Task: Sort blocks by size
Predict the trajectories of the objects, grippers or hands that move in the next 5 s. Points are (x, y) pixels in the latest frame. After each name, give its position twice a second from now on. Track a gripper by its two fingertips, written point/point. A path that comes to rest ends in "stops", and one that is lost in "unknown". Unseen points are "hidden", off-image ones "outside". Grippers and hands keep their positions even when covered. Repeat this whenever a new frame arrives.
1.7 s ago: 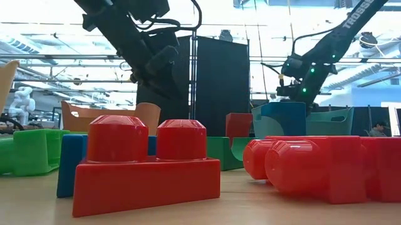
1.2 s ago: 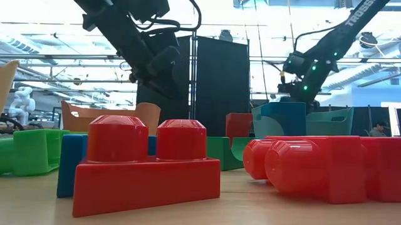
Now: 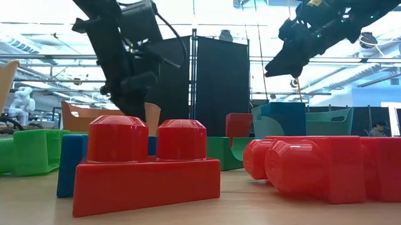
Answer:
small green block: hidden hidden hidden hidden hidden (179, 108) (196, 84) (202, 71) (206, 64) stops
robot's left gripper: (136, 124)/(142, 126) (125, 144)/(131, 147) (134, 147)/(137, 149) (136, 147)/(136, 148) (148, 137)/(149, 137) (178, 110)/(178, 109) (193, 75)/(193, 73) (198, 66)/(197, 64) (201, 59)/(200, 57) (200, 58)/(200, 56) (199, 63)/(199, 59)
robot's right gripper: (264, 69)/(264, 75) (263, 65)/(262, 72) (263, 65)/(262, 71) (262, 64)/(262, 70) (265, 58)/(261, 63) (256, 64)/(248, 66) (240, 75)/(232, 69) (220, 69)/(213, 62) (217, 64)/(209, 57) (204, 73)/(196, 64) (202, 72)/(196, 67)

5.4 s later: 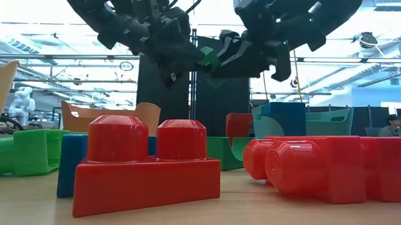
small green block: (212, 67) (233, 66) (254, 65) (270, 64) hidden hidden hidden hidden hidden hidden hidden
robot's left gripper: (202, 67)/(201, 59) (194, 71)/(193, 62) (166, 79)/(167, 74) (145, 93)/(148, 90) (134, 100)/(137, 98) (134, 100)/(137, 98) (135, 100)/(139, 99) (100, 114)/(104, 112) (126, 109)/(128, 107) (111, 115)/(111, 109) (97, 131)/(96, 130)
robot's right gripper: (208, 71)/(204, 68) (220, 59)/(216, 58) (252, 58)/(249, 58) (270, 76)/(271, 76) (289, 107)/(292, 106) (293, 126)/(298, 126) (286, 120)/(294, 120) (276, 97)/(281, 100) (271, 70)/(273, 74) (268, 54)/(267, 59) (267, 49)/(266, 55)

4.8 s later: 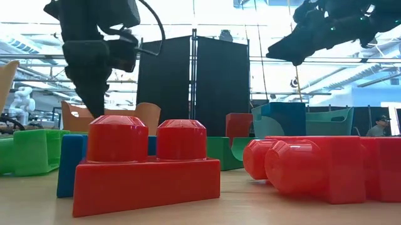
yellow curved block: hidden hidden hidden hidden (121, 115) (184, 83) (214, 54) (223, 40) (227, 31) (236, 44) (236, 49)
robot's left gripper: (99, 123)/(99, 118) (91, 142)/(89, 143) (80, 147)/(78, 148) (88, 141)/(87, 141) (148, 109)/(149, 107) (202, 74)/(205, 70) (222, 43)/(226, 38) (228, 29)/(231, 23) (231, 21)/(234, 14) (239, 33)/(243, 27) (240, 24)/(245, 13)
robot's right gripper: (267, 49)/(266, 55) (267, 48)/(265, 54) (267, 48)/(265, 53) (267, 48)/(265, 54) (260, 71)/(257, 76) (243, 58)/(240, 64) (233, 60)/(230, 67) (228, 38)/(225, 46) (230, 31)/(225, 39) (229, 35)/(226, 41) (229, 43)/(226, 48)

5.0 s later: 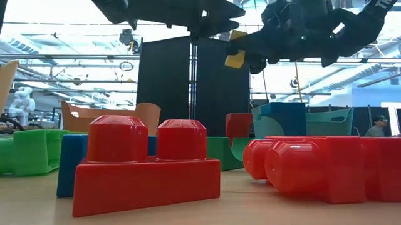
yellow curved block: (236, 49) (247, 65) (265, 82) (279, 101) hidden hidden hidden hidden hidden hidden hidden
robot's left gripper: (240, 24)/(245, 13) (220, 8)/outside (206, 38)/(211, 26) (197, 54)/(204, 47) (197, 55)/(204, 47) (194, 60)/(200, 54) (191, 67)/(198, 61) (195, 91)/(200, 86) (202, 90)/(208, 77) (214, 102)/(227, 82) (213, 130)/(235, 121)
robot's right gripper: (229, 43)/(226, 48) (234, 63)/(233, 67) (256, 80)/(259, 82) (272, 104)/(275, 103) (280, 128)/(284, 127) (280, 130)/(284, 130) (280, 115)/(285, 115) (277, 96)/(282, 96) (267, 77)/(269, 80) (264, 68)/(265, 73) (268, 63)/(267, 69)

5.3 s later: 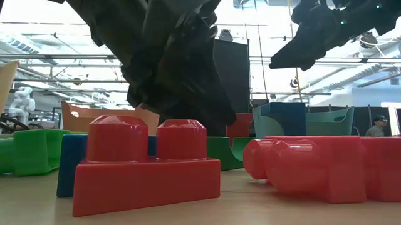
green curved block: (230, 153) (230, 153) (229, 153) (229, 154) (229, 140) (232, 85) (244, 74) (255, 63) (262, 57) (261, 60) (267, 64)
robot's left gripper: (209, 132)/(233, 122) (203, 156)/(227, 155) (201, 160)/(222, 161) (204, 161)/(214, 163) (203, 146)/(211, 147) (210, 86)/(218, 81) (224, 82)/(233, 79) (240, 70)/(248, 64) (243, 65)/(252, 59) (243, 67)/(253, 60) (227, 58)/(239, 46)
robot's right gripper: (271, 60)/(270, 66) (271, 54)/(270, 60) (273, 58)/(272, 64) (277, 54)/(275, 60) (278, 56)/(276, 61) (280, 57)/(275, 65) (277, 54)/(267, 60) (272, 43)/(254, 55) (268, 46)/(258, 53) (263, 54)/(257, 59) (266, 61)/(264, 63)

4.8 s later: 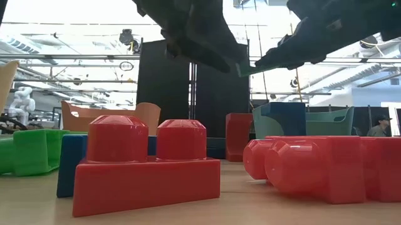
green curved block: (260, 64) (276, 64) (288, 72) hidden hidden hidden hidden hidden hidden hidden hidden
red curved block: (239, 137) (239, 137) (239, 137) (239, 137) (239, 137) (239, 137) (239, 137) (239, 137) (240, 132) (242, 120) (259, 89)
robot's left gripper: (230, 68)/(243, 58) (225, 57)/(236, 45) (222, 61)/(232, 47) (221, 62)/(230, 49) (220, 64)/(229, 51) (220, 92)/(230, 86) (232, 107)/(241, 106) (233, 122)/(243, 121) (236, 122)/(243, 121) (238, 111)/(243, 110) (255, 75)/(260, 73)
robot's right gripper: (260, 60)/(257, 63) (277, 63)/(276, 64) (289, 76)/(292, 77) (295, 103)/(299, 102) (293, 124)/(297, 123) (289, 126)/(295, 124) (276, 106)/(281, 107) (273, 86)/(277, 89) (272, 83)/(276, 86) (269, 80)/(272, 84) (274, 59)/(268, 66)

